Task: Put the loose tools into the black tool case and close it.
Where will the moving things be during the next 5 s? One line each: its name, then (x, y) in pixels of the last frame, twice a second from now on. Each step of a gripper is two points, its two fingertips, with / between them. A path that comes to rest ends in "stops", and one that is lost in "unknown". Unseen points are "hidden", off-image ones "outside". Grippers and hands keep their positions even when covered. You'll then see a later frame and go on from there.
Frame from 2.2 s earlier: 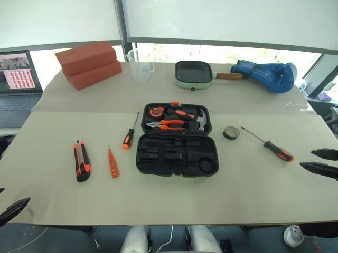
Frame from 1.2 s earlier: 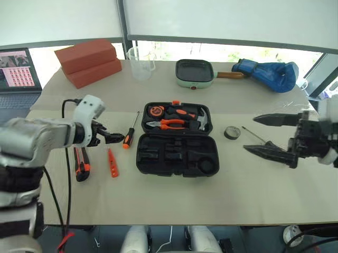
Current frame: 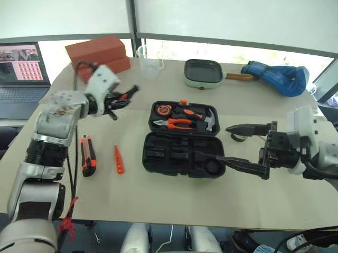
small orange and black screwdriver: (127, 94) (174, 136) (175, 141) (173, 139) (171, 138) stops
large orange and black screwdriver: hidden (276, 148) (277, 148) (277, 148) (277, 148) (277, 148) (277, 148) (274, 147) (272, 146) (262, 146) (231, 144)
left gripper: (128, 95)/(130, 101) (172, 136)/(167, 141) (173, 139)/(168, 143) (172, 137)/(165, 142) (173, 136)/(166, 141) (174, 138)/(172, 140) (171, 130)/(169, 134) (164, 119)/(161, 135) (165, 125)/(162, 154) (166, 130)/(163, 160) (156, 134)/(154, 163)
right gripper: (225, 130)/(216, 158) (234, 135)/(222, 161) (237, 134)/(224, 159) (237, 133)/(224, 158) (235, 132)/(222, 157) (236, 133)/(222, 157) (250, 142)/(234, 162) (297, 155)/(277, 168) (317, 156)/(297, 166) (274, 145)/(261, 155) (240, 142)/(233, 152)

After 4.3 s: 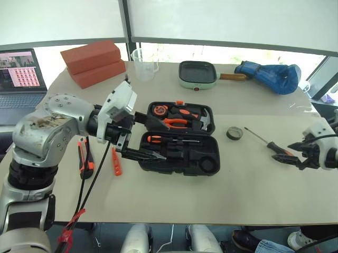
large orange and black screwdriver: (275, 147) (243, 145) (212, 143) (186, 139) (189, 144) (187, 147) stops
left gripper: (170, 129)/(166, 159) (160, 132)/(158, 161) (150, 136)/(149, 164) (142, 139)/(143, 167) (143, 133)/(146, 161) (145, 131)/(148, 159) (145, 131)/(149, 159) (147, 133)/(150, 160) (148, 133)/(151, 160) (81, 161)/(98, 177) (101, 148)/(120, 155)
right gripper: (287, 147)/(271, 157) (254, 143)/(244, 153) (220, 140)/(217, 150) (192, 135)/(194, 145) (198, 139)/(199, 149) (196, 133)/(196, 154) (185, 141)/(185, 144) (182, 145)/(181, 148) (178, 141)/(177, 144) (203, 127)/(205, 155) (196, 132)/(199, 163)

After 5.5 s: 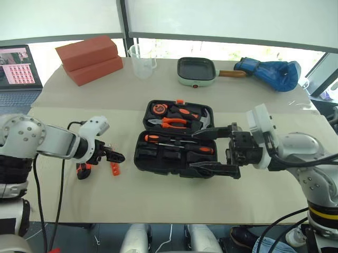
orange voltage tester pen: (114, 160) (115, 160) (116, 160) (116, 159) (116, 159) (116, 160) (117, 146) (137, 128) (165, 137) (165, 148) (164, 148)
left gripper: (113, 150)/(125, 159) (115, 152)/(124, 159) (117, 154)/(122, 160) (117, 155)/(120, 159) (116, 156)/(119, 161) (116, 157)/(119, 162) (116, 144)/(118, 149) (132, 126)/(133, 132) (159, 134)/(156, 140) (162, 144)/(159, 150) (161, 144)/(158, 151)
right gripper: (191, 135)/(189, 165) (193, 137)/(190, 168) (194, 139)/(191, 170) (197, 140)/(193, 171) (195, 139)/(190, 170) (194, 139)/(188, 169) (197, 140)/(190, 169) (203, 143)/(197, 171) (205, 143)/(198, 171) (206, 141)/(198, 168) (206, 140)/(198, 168)

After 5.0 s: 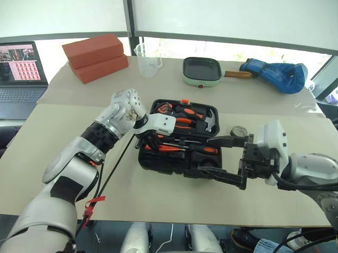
orange and black utility knife: (87, 157) (88, 157) (88, 156) (89, 156) (89, 155) (89, 155) (90, 155) (89, 155) (89, 155) (89, 155) (111, 149)
left gripper: (161, 144)/(158, 151) (170, 133)/(154, 150) (169, 138)/(157, 151) (167, 142)/(160, 152) (166, 145)/(162, 153) (121, 154)/(127, 160) (75, 162)/(92, 167) (58, 158)/(79, 162) (79, 152)/(90, 156) (95, 148)/(97, 151) (118, 143)/(117, 149)
right gripper: (206, 140)/(198, 168) (207, 143)/(198, 170) (208, 142)/(199, 168) (209, 140)/(199, 166) (209, 138)/(200, 163) (200, 137)/(194, 163) (190, 136)/(187, 162) (185, 136)/(183, 162) (185, 136)/(182, 163) (186, 137)/(180, 163) (192, 140)/(185, 166)

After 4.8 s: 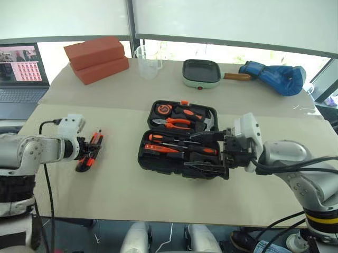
orange and black utility knife: (90, 151) (143, 145) (162, 157) (167, 162) (169, 162) stops
left gripper: (98, 145)/(100, 148) (147, 139)/(143, 151) (166, 150)/(161, 160) (171, 154)/(168, 164) (172, 152)/(171, 171) (167, 151)/(165, 168) (159, 151)/(156, 162) (154, 151)/(150, 157) (160, 149)/(157, 152) (174, 158)/(172, 161) (175, 159)/(173, 161)
right gripper: (190, 137)/(184, 163) (195, 144)/(187, 170) (202, 147)/(191, 172) (203, 146)/(192, 171) (203, 146)/(192, 171) (202, 145)/(192, 170) stops

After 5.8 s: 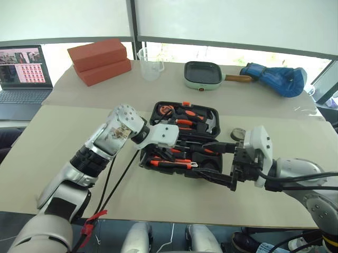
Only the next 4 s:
left gripper: (175, 159)/(173, 162) (174, 163)/(172, 166) (174, 163)/(172, 166) (174, 164)/(172, 167) (174, 160)/(172, 163) (171, 143)/(168, 150) (159, 130)/(160, 144) (146, 129)/(151, 150) (136, 128)/(143, 154)
right gripper: (202, 146)/(192, 169) (203, 148)/(193, 171) (203, 148)/(194, 171) (203, 148)/(194, 171) (204, 147)/(194, 170) (234, 149)/(221, 168) (272, 148)/(256, 162) (253, 138)/(241, 150) (237, 131)/(229, 139)

